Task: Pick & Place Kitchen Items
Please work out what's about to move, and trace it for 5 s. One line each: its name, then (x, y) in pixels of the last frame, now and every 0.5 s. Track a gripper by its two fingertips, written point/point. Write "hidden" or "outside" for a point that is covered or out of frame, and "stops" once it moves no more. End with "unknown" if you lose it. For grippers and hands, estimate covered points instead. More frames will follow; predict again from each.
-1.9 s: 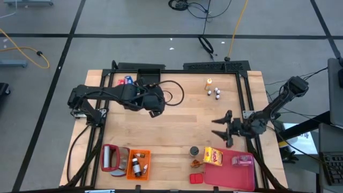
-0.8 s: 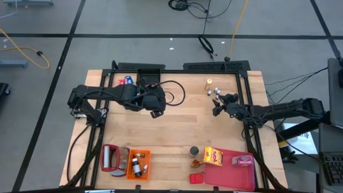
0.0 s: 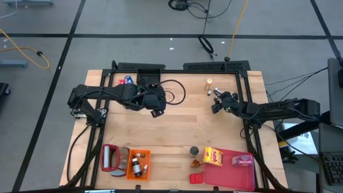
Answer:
small brown bottle with white cap: (210, 93) (210, 93) (210, 93) (210, 93) (210, 93) (208, 93) (205, 95) (202, 96) (199, 100) (196, 106) (193, 112)
robot's left gripper: (157, 90)/(160, 96) (158, 90)/(161, 96) (158, 90)/(161, 97) (158, 90)/(161, 97) (158, 90)/(161, 97) (158, 90)/(161, 97) (158, 90)/(161, 97) (158, 90)/(161, 97) (171, 101)/(173, 108) (186, 107)/(187, 113) (188, 109)/(190, 115)
robot's right gripper: (214, 99)/(218, 96) (216, 98)/(216, 98) (214, 99)/(215, 99) (209, 98)/(213, 95) (207, 96)/(212, 93) (204, 93)/(208, 90) (205, 92)/(206, 92) (201, 95)/(202, 94) (199, 102)/(199, 101) (200, 112)/(200, 110) (194, 114)/(194, 112)

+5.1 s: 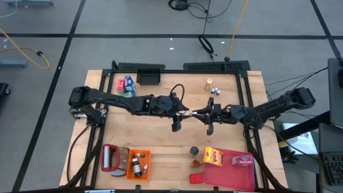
small brown bottle with white cap: (192, 113) (190, 114) (184, 114) (173, 120) (150, 145) (143, 154) hidden hidden (145, 161) stops
robot's left gripper: (189, 110)/(190, 117) (189, 113)/(190, 117) (188, 115)/(188, 116) (169, 122)/(169, 123) (146, 147)/(147, 149) (138, 158)/(139, 160) (138, 156)/(139, 161) (143, 150)/(144, 155) (141, 116)/(144, 120) (131, 103)/(133, 107) (125, 102)/(128, 107)

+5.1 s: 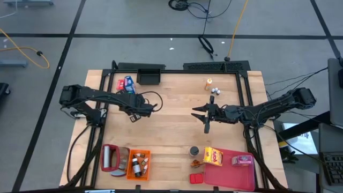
green carton: hidden hidden hidden hidden hidden hidden hidden (127, 97) (129, 97) (138, 101) (158, 108)
robot's left gripper: (124, 101)/(127, 107) (125, 100)/(128, 106) (125, 100)/(125, 100) (126, 99)/(126, 99) (125, 98)/(127, 101) (120, 96)/(125, 104) (120, 97)/(124, 103) (121, 99)/(121, 99) (124, 99)/(124, 99) (133, 101)/(133, 101) (155, 107)/(155, 107)

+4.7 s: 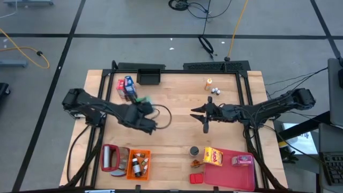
green carton: (144, 103) (167, 110) (174, 111) (181, 111) (183, 113) (189, 123) (203, 142) (215, 159) (217, 159) (218, 157) (222, 157)
robot's left gripper: (142, 104)/(142, 104) (164, 110)/(164, 110) (175, 112)/(175, 112) (178, 112)/(178, 112) (174, 110)/(174, 111) (158, 98)/(159, 100) stops
robot's right gripper: (190, 114)/(191, 110) (184, 116)/(185, 108) (184, 117)/(184, 107) (184, 114)/(185, 107) (184, 113)/(185, 111) (191, 120)/(191, 117) (208, 145)/(207, 142) (220, 160)/(218, 157) (220, 158)/(219, 156) (220, 155)/(218, 151) (221, 156)/(216, 148)

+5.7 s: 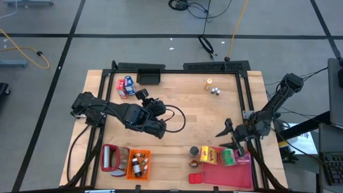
blue carton: (130, 85) hidden (130, 85) (130, 85) (130, 85) (130, 85) (130, 85) (130, 85) (137, 87) (155, 95) (170, 108)
robot's left gripper: (157, 98)/(158, 99) (143, 85)/(145, 86) (124, 78)/(128, 81) (126, 76)/(134, 80) (127, 81)/(135, 84) (128, 82)/(135, 85) (130, 83)/(132, 84) (129, 84)/(129, 84) (133, 80)/(133, 80) (152, 95)/(152, 95) (167, 107)/(167, 107)
robot's right gripper: (219, 145)/(216, 137) (215, 139)/(213, 131) (213, 137)/(211, 129) (213, 137)/(211, 129) (213, 137)/(211, 129) (213, 137)/(211, 128) (213, 137)/(211, 128) (213, 137)/(211, 128) (211, 134)/(210, 126) (211, 134)/(210, 125) (208, 126)/(208, 118)

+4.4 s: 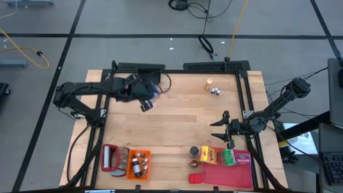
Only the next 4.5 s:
blue carton: (152, 93) (167, 105) (181, 114) (184, 120) (182, 123) (182, 124) (184, 125) (186, 127) (189, 131) (199, 145)
robot's left gripper: (149, 92)/(149, 92) (163, 104)/(163, 104) (178, 113)/(178, 113) (181, 119)/(181, 119) (180, 122)/(180, 122) (181, 122)/(181, 122) (182, 123)/(182, 123) (181, 120)/(181, 120) (175, 111)/(176, 115) (171, 108)/(172, 113)
robot's right gripper: (211, 134)/(210, 126) (208, 126)/(208, 119) (202, 123)/(202, 116) (192, 123)/(192, 116) (187, 123)/(186, 116) (186, 124)/(185, 117) (186, 124)/(185, 119) (186, 124)/(186, 123) (191, 130)/(191, 130) (206, 146)/(206, 146)

